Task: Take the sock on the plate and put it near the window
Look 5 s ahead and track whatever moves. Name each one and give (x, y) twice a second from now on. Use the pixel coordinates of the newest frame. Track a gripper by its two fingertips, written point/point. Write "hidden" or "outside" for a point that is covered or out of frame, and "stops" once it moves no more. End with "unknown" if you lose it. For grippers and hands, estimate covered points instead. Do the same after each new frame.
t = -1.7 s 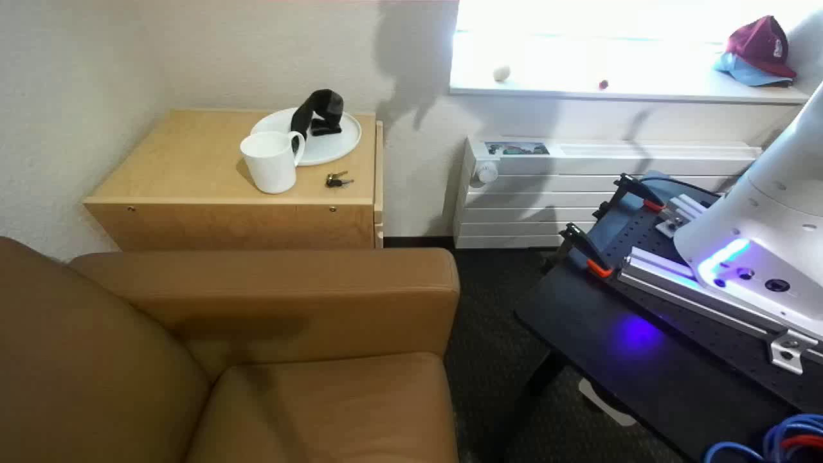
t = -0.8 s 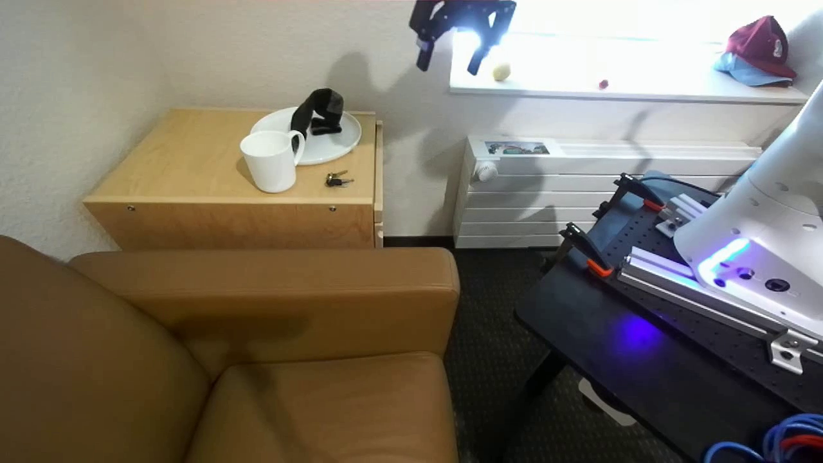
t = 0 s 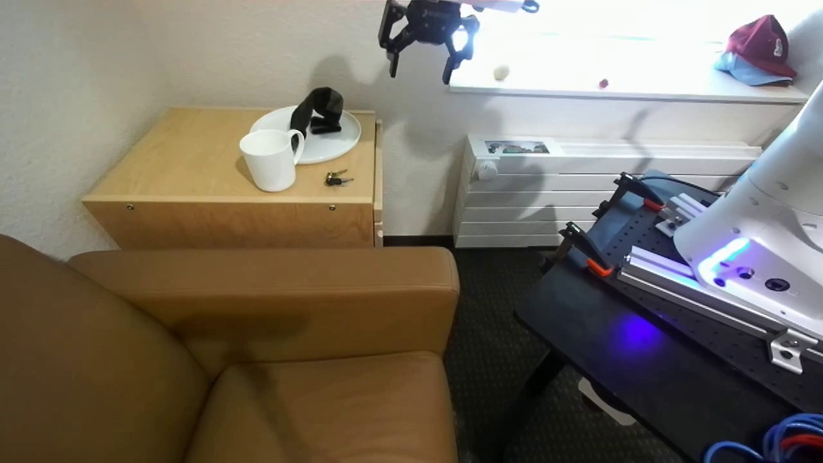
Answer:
black sock: (318, 112) (318, 112) (318, 112) (318, 112) (318, 112) (318, 112) (318, 114) (320, 115) (316, 83) (352, 42) (448, 28)
gripper: (441, 81)/(394, 75) (381, 38)/(337, 16) (376, 50)/(336, 29) (336, 121)/(311, 96) (317, 97)/(301, 66) (324, 103)/(309, 72) (320, 115)/(309, 93) (314, 113)/(311, 107) (306, 70)/(305, 68) outside outside

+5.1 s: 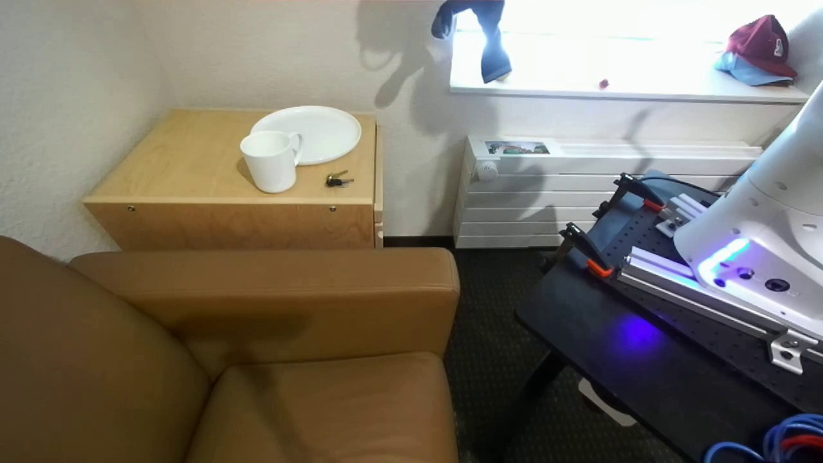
black sock: (480, 28) (558, 27) (543, 36) (545, 30) (560, 48) (563, 61) (572, 72) (573, 70) (566, 57) (559, 52) (558, 71)
gripper: outside outside (548, 7)/(549, 6) (553, 6)/(554, 5) (572, 25)/(573, 24) (575, 50)/(576, 50) (588, 62)/(590, 62) (622, 70)/(623, 71) (577, 24)/(578, 24) (572, 31)/(574, 31) (567, 68)/(570, 69)

